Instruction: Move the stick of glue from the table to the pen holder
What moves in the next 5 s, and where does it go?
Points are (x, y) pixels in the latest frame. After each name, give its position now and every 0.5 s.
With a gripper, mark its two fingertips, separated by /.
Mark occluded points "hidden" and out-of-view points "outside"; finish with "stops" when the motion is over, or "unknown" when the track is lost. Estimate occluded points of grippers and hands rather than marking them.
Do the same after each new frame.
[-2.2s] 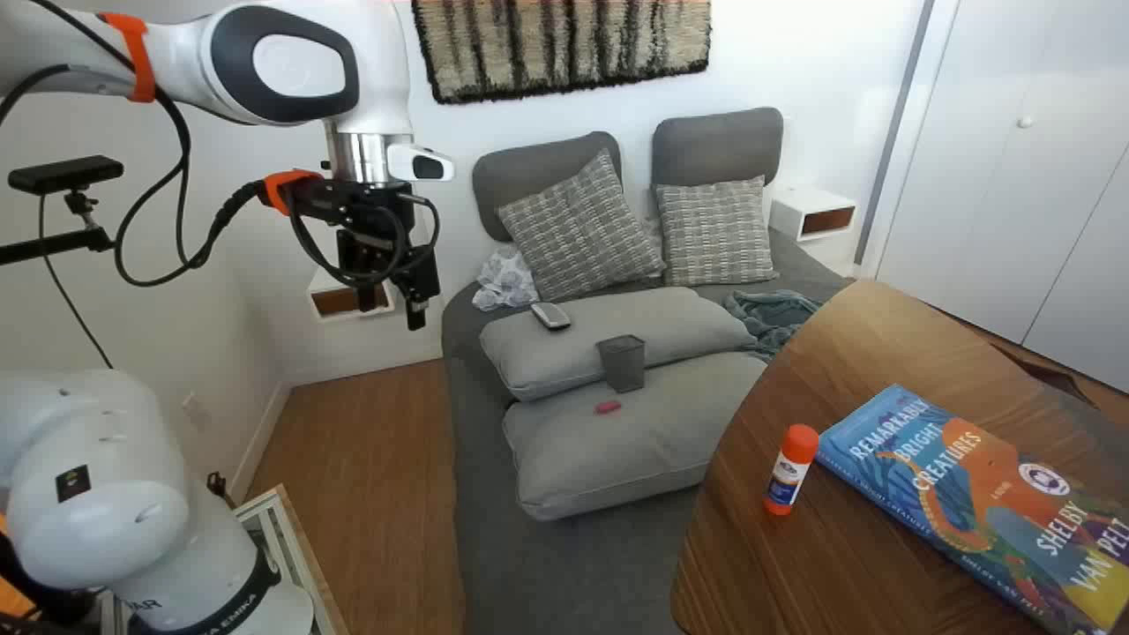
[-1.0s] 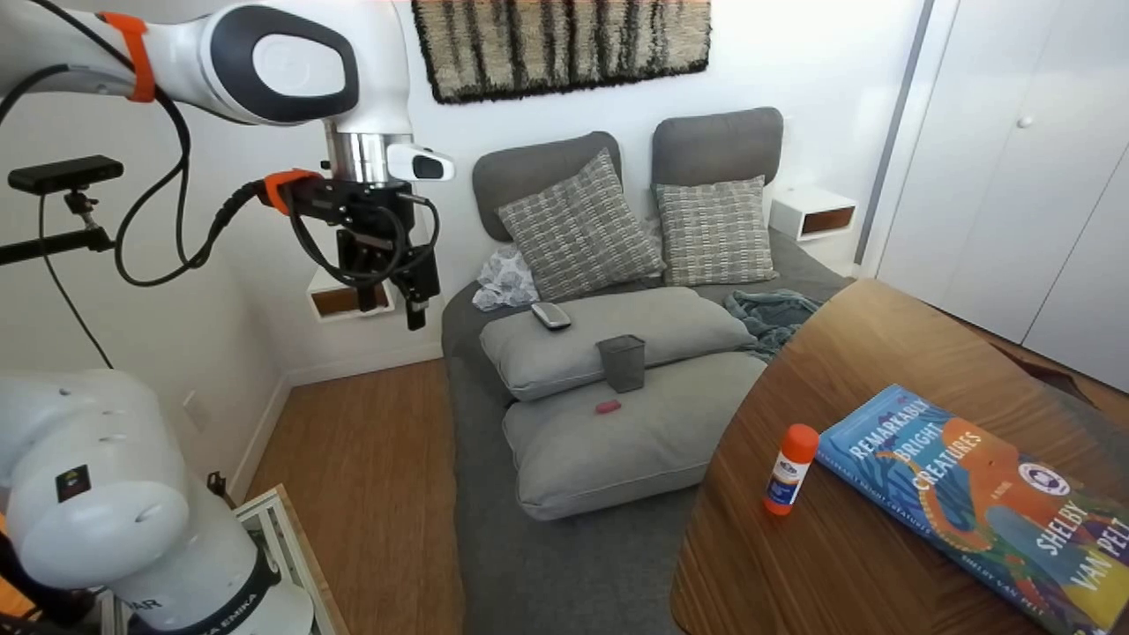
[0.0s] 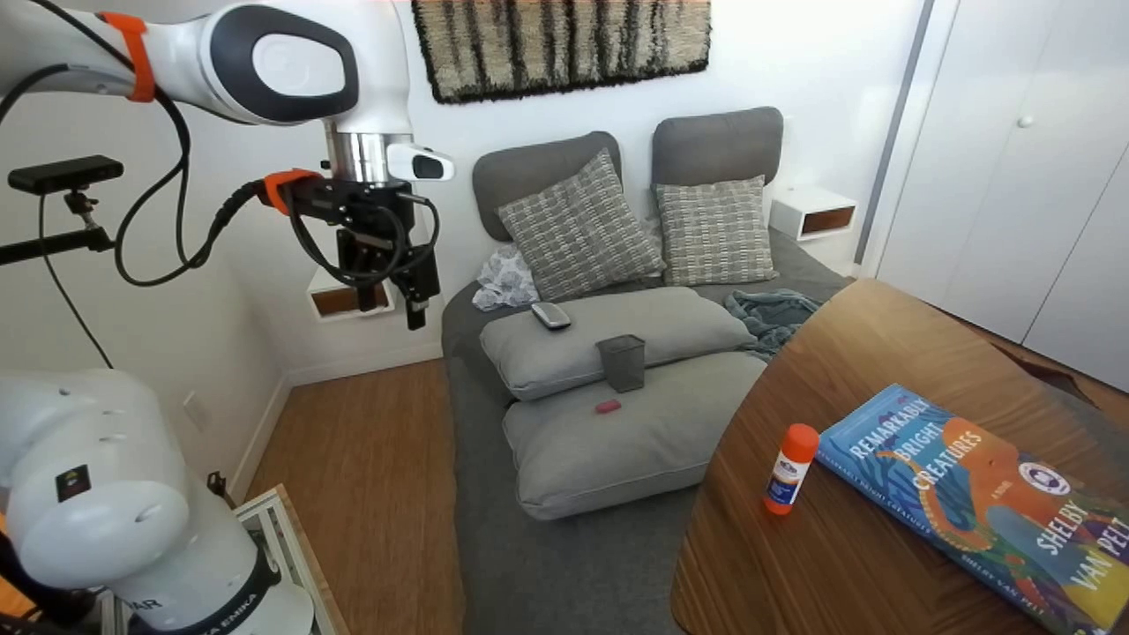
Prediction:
glue stick with orange cap: (790, 469) (790, 469) (790, 469) (790, 469) (790, 469) (790, 469) (790, 469) (790, 469) (790, 469) (790, 469) (774, 425)
gripper: (418, 328)/(374, 311) (450, 317)/(410, 296) (528, 301)/(492, 275) (576, 324)/(555, 280) (651, 376)/(649, 310) (713, 439)/(738, 365) (755, 448)/(787, 383) (766, 459)/(793, 402) (788, 455)/(809, 408) (789, 464)/(806, 428) (789, 451)/(797, 432)

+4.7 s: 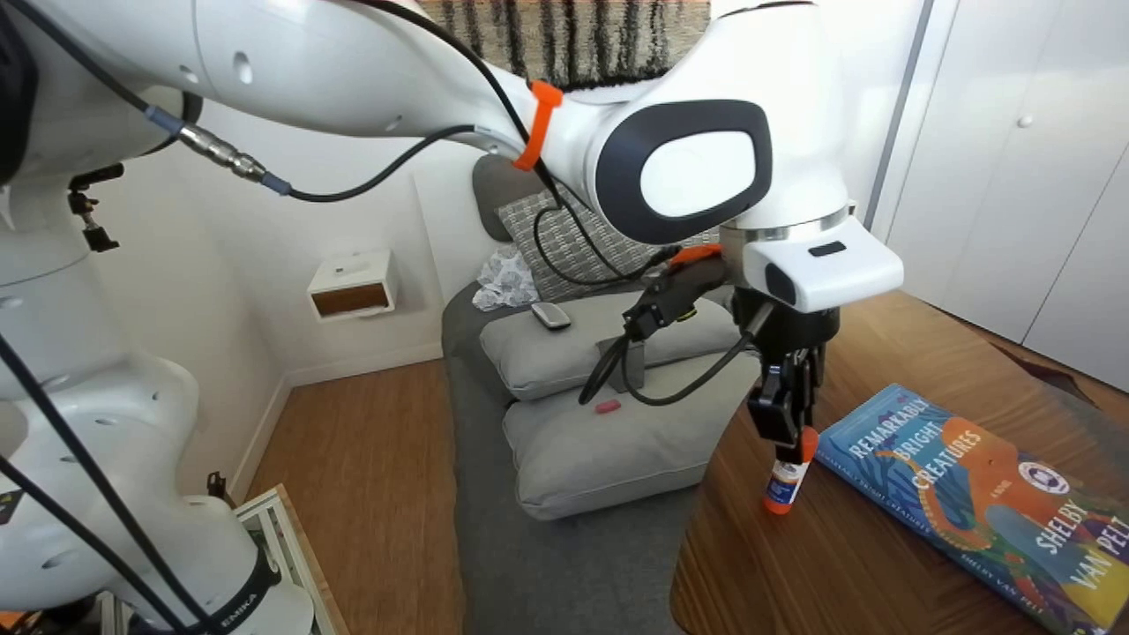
glue stick with orange cap: (790, 469) (766, 403) (689, 327) (637, 276) (643, 276) (673, 263) (709, 243) (688, 238) (651, 255) (620, 286) (606, 311)
gripper: (792, 464)/(804, 439) (773, 403)/(779, 386) (656, 268)/(655, 259) (643, 263)/(640, 255) (643, 263)/(640, 255) (690, 239)/(685, 232) (711, 230)/(705, 223) (691, 209)/(683, 206) (649, 239)/(639, 239) (617, 263)/(607, 263) (609, 301)/(598, 301)

